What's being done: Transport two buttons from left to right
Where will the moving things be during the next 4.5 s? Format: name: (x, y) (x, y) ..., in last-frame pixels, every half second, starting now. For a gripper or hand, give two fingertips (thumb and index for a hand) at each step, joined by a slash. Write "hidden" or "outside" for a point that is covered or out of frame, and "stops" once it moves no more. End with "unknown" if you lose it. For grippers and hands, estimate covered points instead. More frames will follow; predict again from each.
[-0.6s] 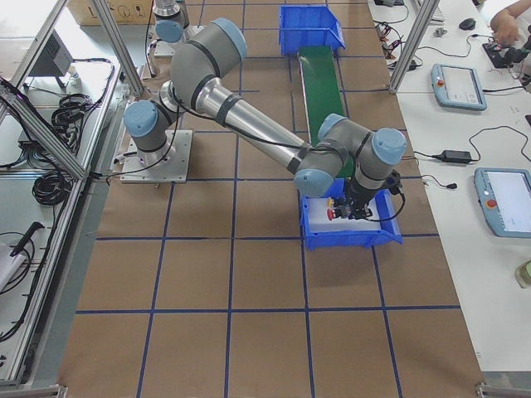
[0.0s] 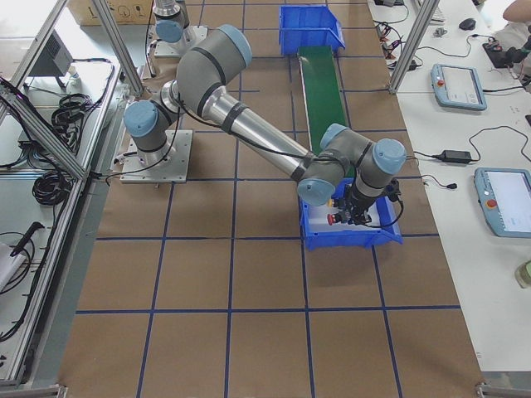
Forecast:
human hand: outside outside (474, 15)/(465, 12) (474, 21)/(464, 18) (474, 27)/(464, 25) stops
robot's right gripper: (346, 212)/(351, 223) (346, 215)/(350, 225) (346, 213)/(349, 223) (348, 201)/(357, 222) (345, 159)/(356, 181) (331, 104)/(339, 124) (300, 68)/(304, 85) (295, 56)/(297, 71) (294, 52)/(295, 68) (293, 51)/(294, 67)

